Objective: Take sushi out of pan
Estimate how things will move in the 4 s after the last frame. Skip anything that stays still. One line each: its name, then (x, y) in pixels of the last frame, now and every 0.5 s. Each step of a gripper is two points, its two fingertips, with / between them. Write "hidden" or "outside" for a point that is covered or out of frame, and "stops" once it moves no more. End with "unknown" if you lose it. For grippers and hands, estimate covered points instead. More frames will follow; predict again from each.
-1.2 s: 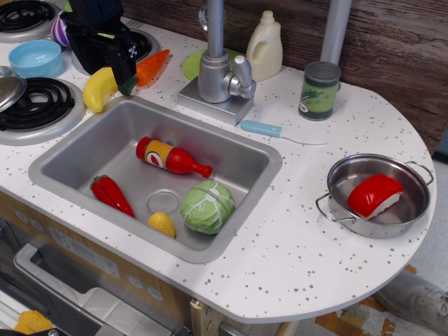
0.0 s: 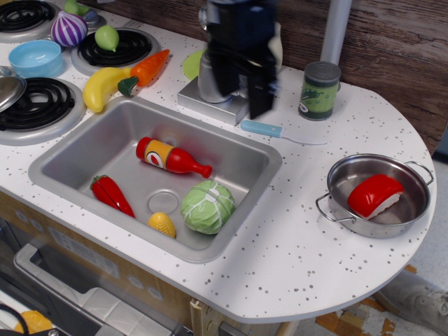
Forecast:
red and white toy sushi: (375, 196) (375, 196) (375, 196) (375, 196) (373, 186) (371, 173) (368, 160) (335, 171) (294, 204)
black robot gripper: (226, 94)/(258, 116) (284, 123)/(320, 149) (342, 153)/(381, 182) (362, 168)/(402, 199) (359, 164)/(397, 193) (356, 157)/(393, 184) (354, 150)/(388, 175) (321, 164)/(354, 188) (280, 197)/(313, 223)

